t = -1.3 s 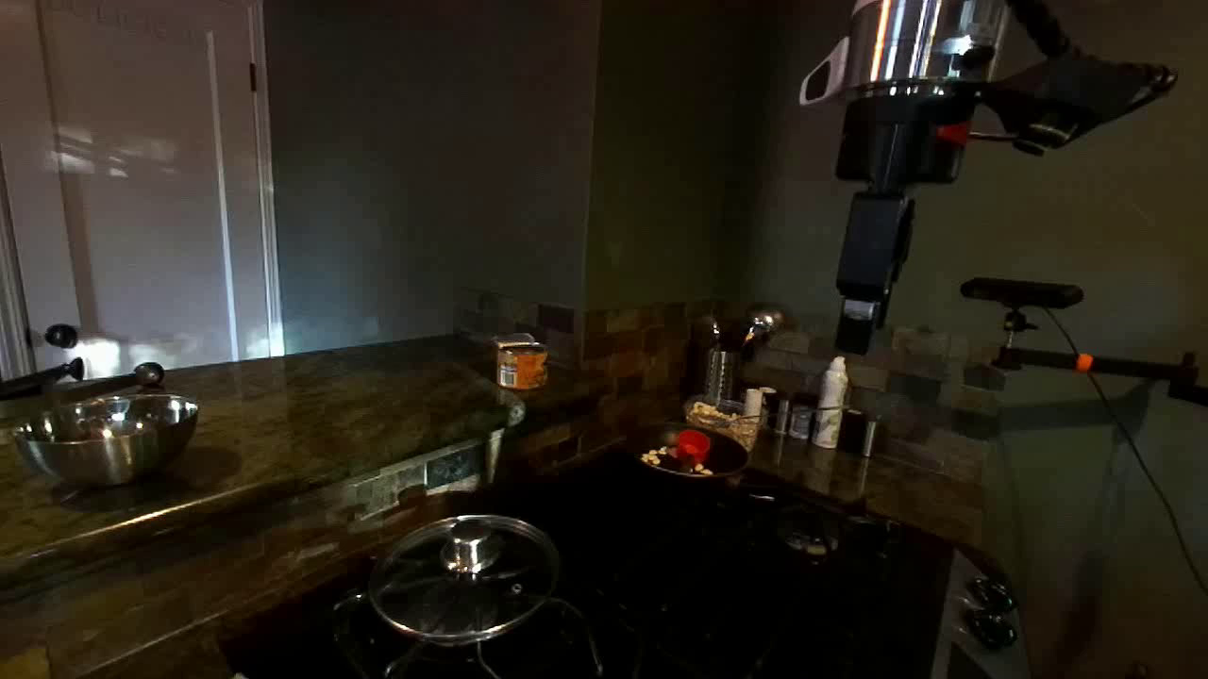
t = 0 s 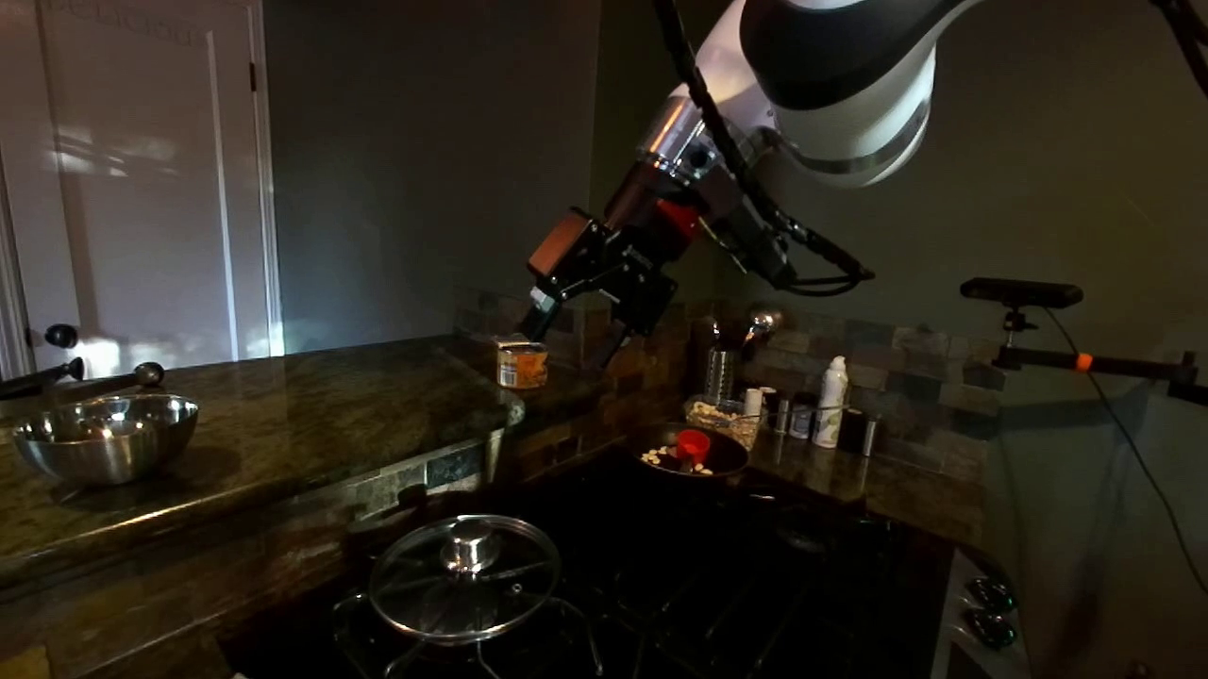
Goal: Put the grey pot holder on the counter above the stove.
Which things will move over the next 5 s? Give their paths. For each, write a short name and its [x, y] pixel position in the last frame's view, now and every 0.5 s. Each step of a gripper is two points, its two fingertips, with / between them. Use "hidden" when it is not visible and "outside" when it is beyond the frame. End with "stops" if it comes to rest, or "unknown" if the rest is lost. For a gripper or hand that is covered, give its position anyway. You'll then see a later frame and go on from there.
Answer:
grey quilted pot holder: hidden hidden hidden hidden hidden hidden hidden hidden hidden [45, 675] [40, 624]
gripper: [594, 363]/[532, 341] [529, 436]/[459, 421] [378, 551]/[274, 574] [326, 577]/[207, 611] [293, 666]/outside outside outside outside outside [110, 632]/[89, 636] [105, 542]/[83, 544]

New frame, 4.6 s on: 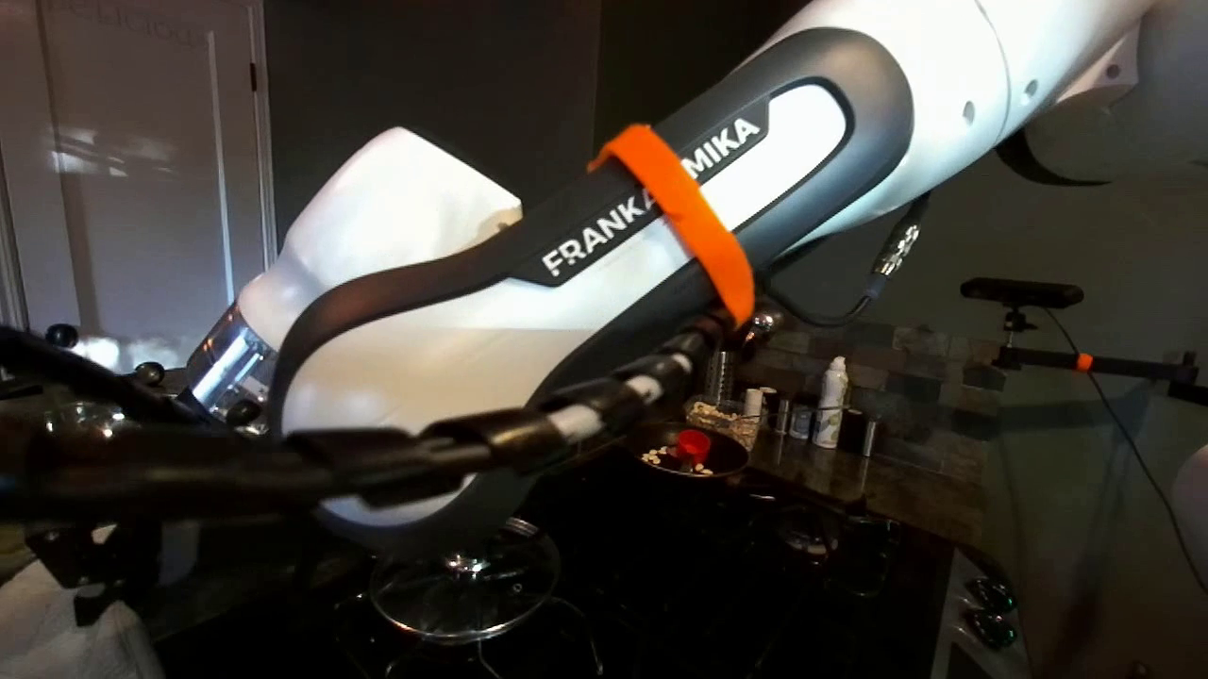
grey quilted pot holder: [45, 675] [38, 612] [137, 437] [354, 326] [394, 301] [429, 348] [414, 359] [398, 371] [386, 380] [388, 386] [383, 392]
gripper: [109, 608]/[88, 612] [102, 527]/[79, 529] [224, 322]/[208, 317] [418, 281]/[410, 275] [468, 257]/[462, 250] [481, 317]/[477, 311] [451, 348]/[448, 341] [450, 348]/[447, 341] [441, 373]/[440, 366] [444, 385]/[442, 376] [445, 397]/[432, 352]

